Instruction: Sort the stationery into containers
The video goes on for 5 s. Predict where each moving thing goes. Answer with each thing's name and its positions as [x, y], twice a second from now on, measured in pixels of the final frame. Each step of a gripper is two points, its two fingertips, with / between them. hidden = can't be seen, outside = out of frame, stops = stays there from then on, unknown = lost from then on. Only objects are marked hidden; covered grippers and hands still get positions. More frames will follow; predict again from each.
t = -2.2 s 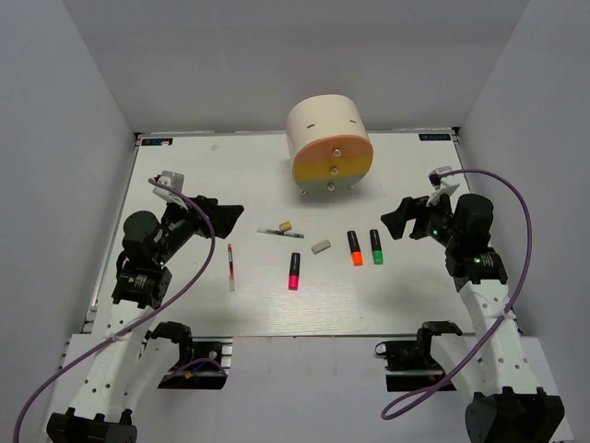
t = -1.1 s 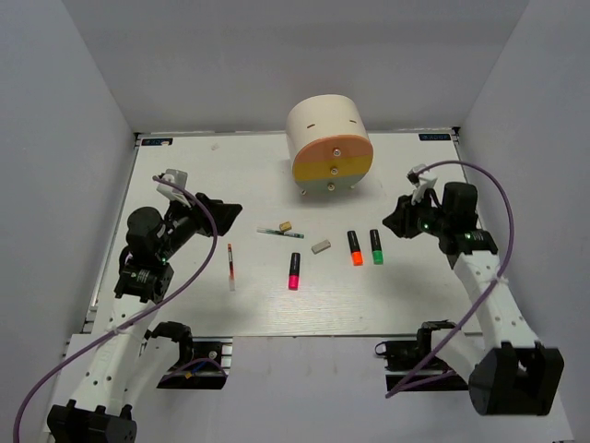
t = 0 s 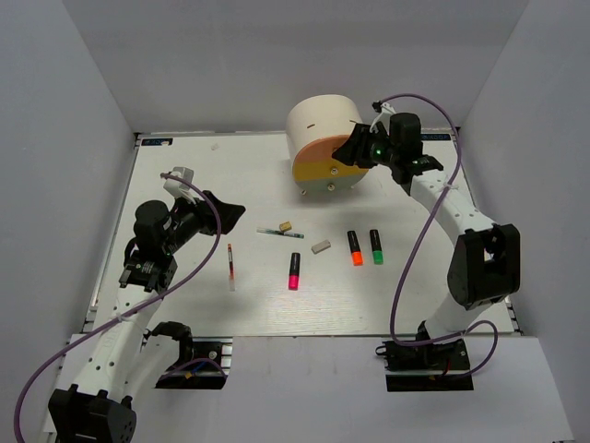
orange drawer: [333, 148] [333, 148] [333, 149] [336, 156] [339, 162] stops
robot's left gripper: [224, 204]/[244, 207] [224, 204]/[244, 207] [224, 204]/[244, 207] [232, 210]/[250, 211] [233, 214]/[251, 214] [235, 216]/[252, 215] [236, 216]/[253, 216] [237, 218]/[255, 217] [221, 232]/[241, 227] [219, 257]/[236, 255] [227, 258]/[234, 258]
robot's right gripper: [333, 154]/[344, 155] [330, 155]/[339, 157] [332, 154]/[336, 155] [338, 165]/[343, 166] [339, 176]/[347, 178] [338, 176]/[346, 177] [336, 172]/[345, 173] [335, 171]/[349, 172] [341, 195]/[354, 194] [348, 208]/[358, 205] [350, 210]/[360, 205]

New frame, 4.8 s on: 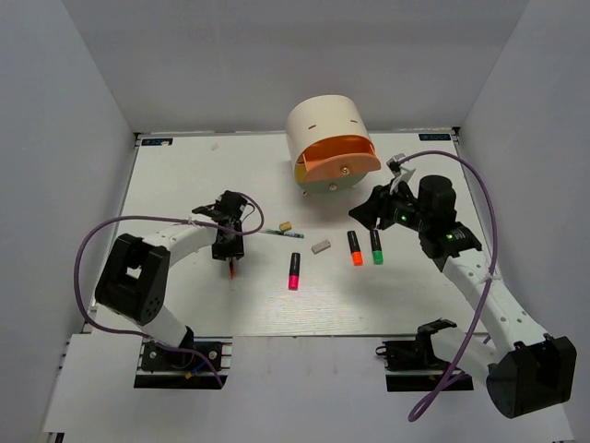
red pen: [230, 267] [233, 267] [265, 208] [302, 155] [330, 139] [338, 129] [343, 128] hidden [358, 156] stops
robot's left gripper: [225, 258]/[237, 257] [232, 258]/[234, 258] [266, 194]/[268, 194] [301, 145]/[303, 146] [329, 129]/[331, 130] [337, 120]/[339, 121] [343, 120]/[345, 121] [344, 123]/[349, 125] [336, 126]/[355, 136] [320, 129]/[325, 131] [269, 176]/[295, 183]
robot's right gripper: [350, 211]/[359, 206] [350, 212]/[362, 206] [357, 209]/[363, 204] [360, 207]/[367, 201] [362, 205]/[369, 199] [362, 205]/[370, 199] [363, 206]/[372, 199] [364, 205]/[374, 198] [365, 205]/[376, 197] [372, 198]/[379, 194] [381, 175]/[382, 175]

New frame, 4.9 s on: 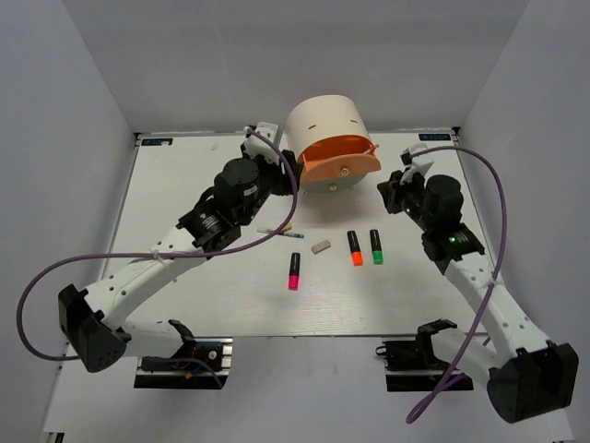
robot's left gripper: [278, 158]/[302, 164] [248, 209]/[276, 218] [244, 216]/[272, 226] [244, 216]/[272, 227] [245, 217]/[272, 227] [245, 217]/[273, 228] [245, 217]/[273, 228] [246, 218]/[274, 229] [261, 238]/[287, 236] [272, 239]/[283, 230] [271, 230]/[282, 217]
robot's right gripper: [379, 184]/[381, 183] [387, 142]/[387, 142] [393, 137]/[393, 137] [385, 143]/[385, 143] [382, 141]/[382, 141] [378, 143]/[378, 143] [377, 145]/[377, 145] [378, 147]/[378, 147] [395, 148]/[401, 145] [401, 178]/[401, 178] [403, 189]/[403, 189]

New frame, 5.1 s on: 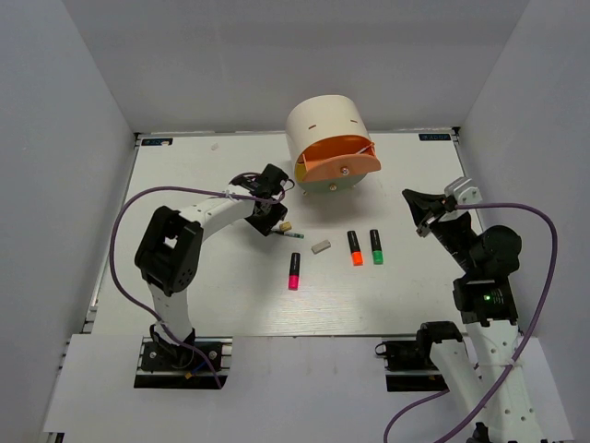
green pen: [280, 233] [280, 233] [281, 235] [278, 240] [271, 247] [274, 203] [297, 146] [320, 135] [330, 135] hidden hidden
pink highlighter: [294, 271] [294, 271] [294, 271] [293, 275] [293, 287] stops
robot's left gripper: [271, 231]/[280, 220] [264, 239]/[273, 228] [262, 237]/[271, 226] [262, 235]/[267, 230] [256, 245]/[260, 242] [267, 181]/[271, 179] [298, 116]/[302, 118] [324, 114]/[328, 117] [339, 116]/[343, 119] [342, 119]/[350, 126] [338, 116]/[356, 132]

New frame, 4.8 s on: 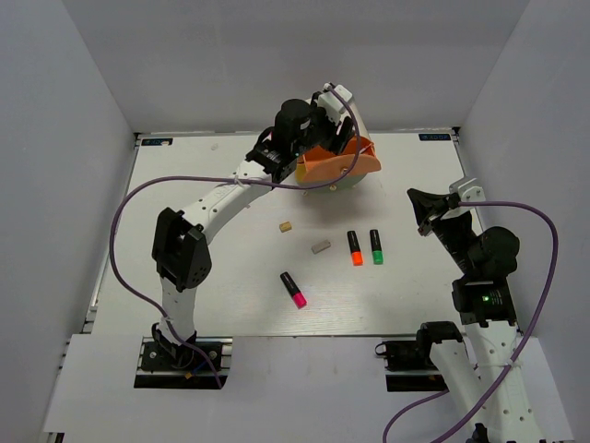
robot's left gripper: [337, 116]/[355, 132] [317, 117]/[338, 135] [264, 190]/[290, 211] [238, 218]/[265, 238] [238, 226]/[265, 244] [237, 225]/[264, 243] [237, 227]/[264, 244] [240, 229]/[267, 246] stops
robot's right gripper: [409, 188]/[409, 188] [405, 180]/[405, 180] [394, 136]/[394, 136] [383, 134]/[383, 134] [376, 139]/[376, 139] [373, 144]/[373, 144] [385, 144]/[387, 143] [379, 174]/[381, 171] [362, 188]/[364, 184] [353, 176]/[356, 172] [347, 165]/[351, 162]

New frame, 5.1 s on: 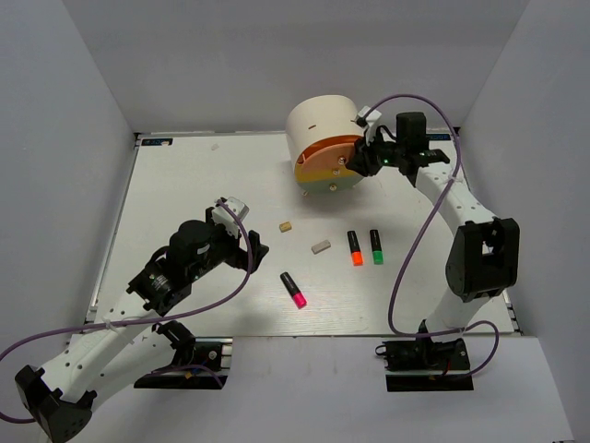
robot's right gripper: [346, 165]/[349, 161] [340, 162]/[346, 155] [340, 165]/[347, 159] [361, 163]/[368, 159] [386, 142]/[389, 140] [381, 138]/[385, 136] [380, 134]/[383, 133] [376, 135]/[379, 133] stops

